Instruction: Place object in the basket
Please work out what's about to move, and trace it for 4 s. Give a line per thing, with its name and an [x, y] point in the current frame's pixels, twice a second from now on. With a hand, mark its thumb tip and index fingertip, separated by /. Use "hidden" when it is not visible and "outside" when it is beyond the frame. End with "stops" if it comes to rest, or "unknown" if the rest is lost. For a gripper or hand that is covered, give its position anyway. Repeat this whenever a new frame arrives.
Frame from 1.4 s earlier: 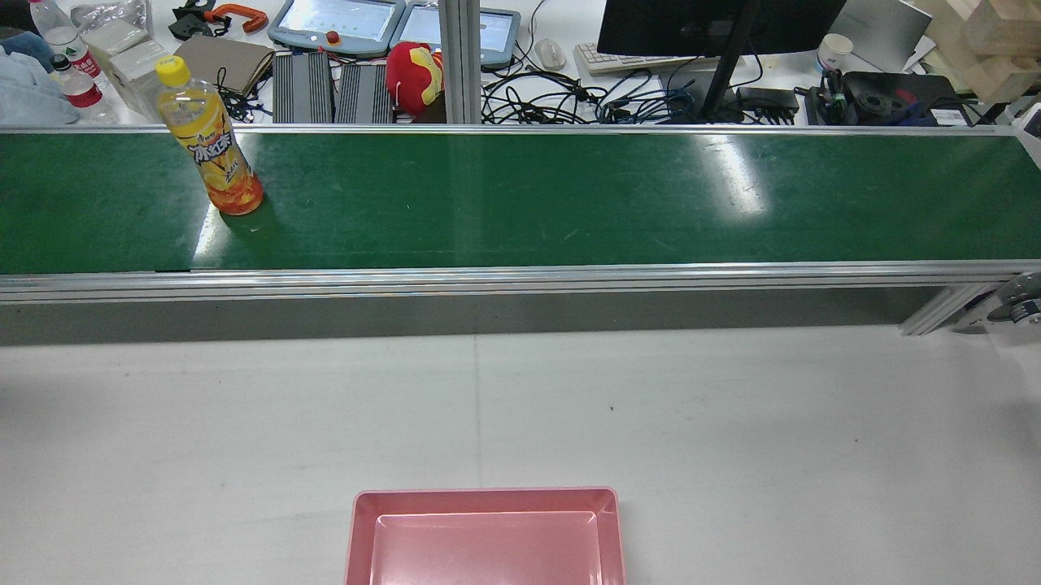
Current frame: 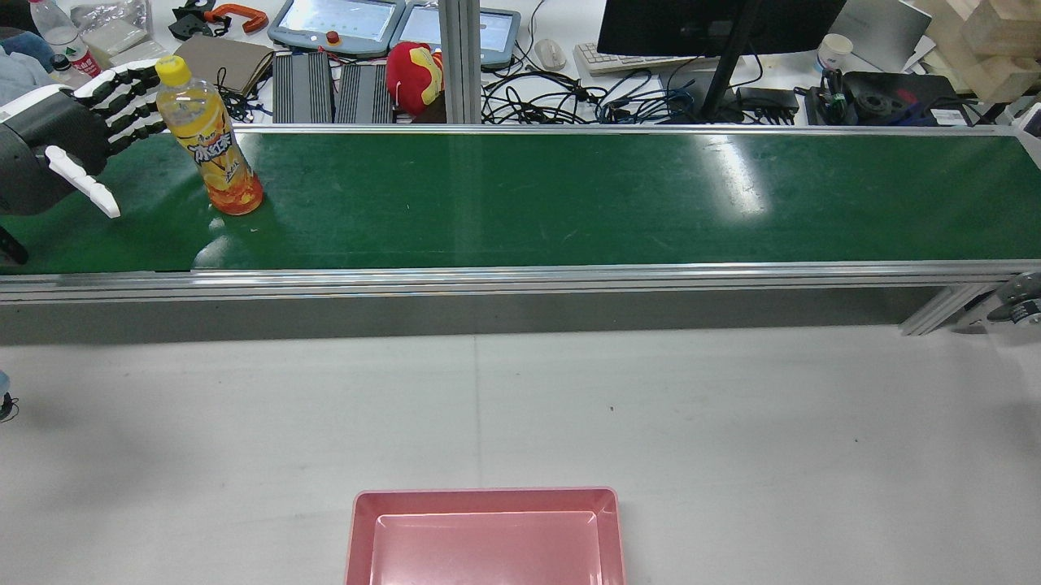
yellow-capped tea bottle: [210, 140] [211, 138] [212, 137] [198, 141] [216, 150] [326, 261] [412, 397] [427, 487] [414, 527]
five-fingered robot hand: [115, 215]/[169, 68] [164, 183]/[206, 68] [213, 151]/[243, 68] [223, 140]/[238, 112] [241, 155]/[252, 148] [350, 275]/[363, 270] [423, 429]/[441, 415] [426, 531]/[451, 511] [427, 565]/[495, 496]

